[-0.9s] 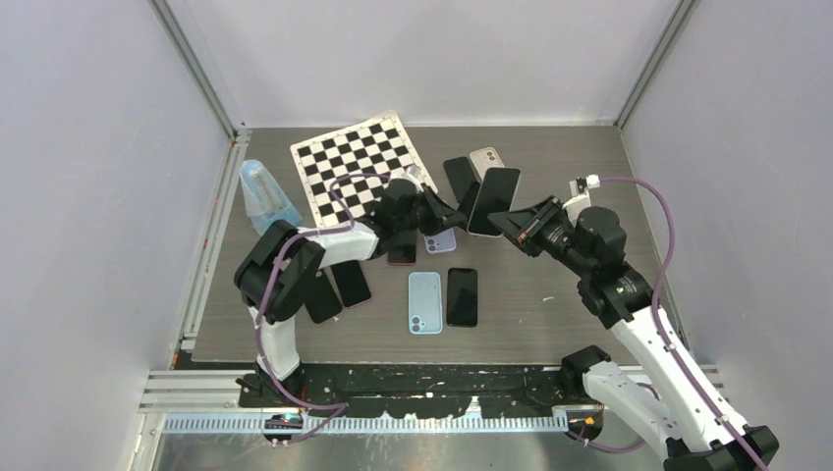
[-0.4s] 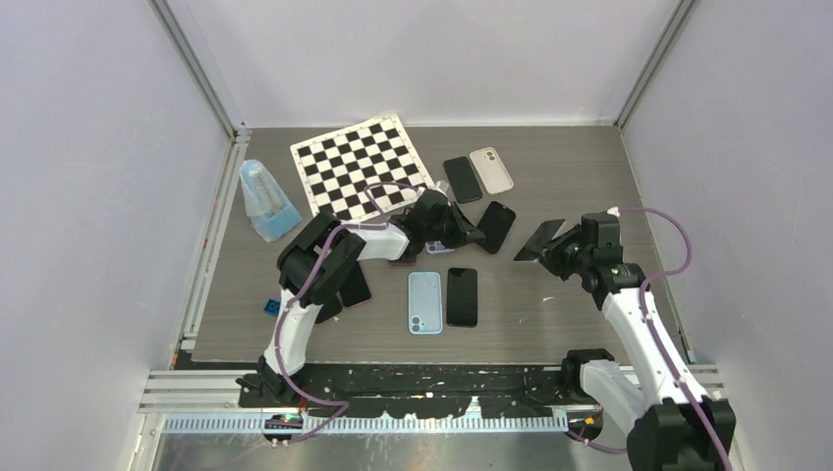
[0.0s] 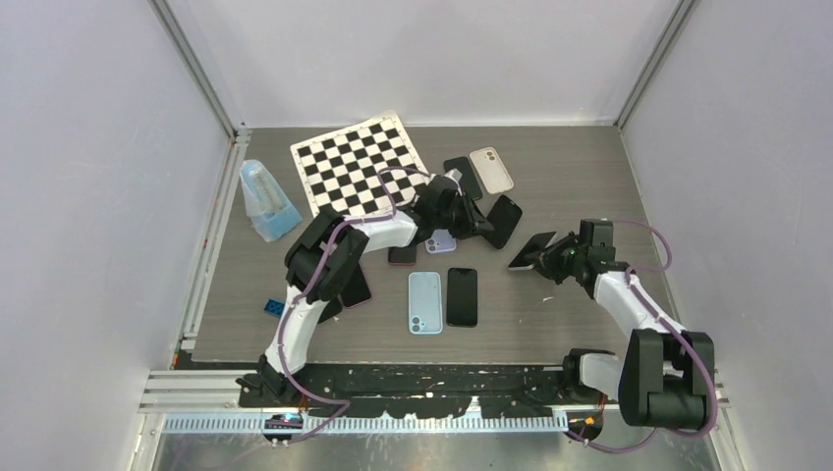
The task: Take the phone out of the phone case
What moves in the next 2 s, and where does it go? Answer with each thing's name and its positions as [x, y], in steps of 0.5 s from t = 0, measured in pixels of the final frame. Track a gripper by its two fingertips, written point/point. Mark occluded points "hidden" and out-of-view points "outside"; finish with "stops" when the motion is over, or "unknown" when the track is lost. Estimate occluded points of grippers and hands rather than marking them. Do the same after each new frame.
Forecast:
robot's left gripper: [487, 231]/[493, 228] [478, 242]/[495, 235] [458, 241]/[489, 234] [433, 214]/[468, 213] [340, 214]/[381, 215]
robot's right gripper: [528, 259]/[529, 260] [523, 251]/[526, 258] [527, 242]/[542, 266] [543, 235]/[562, 259] [587, 203]/[608, 229]

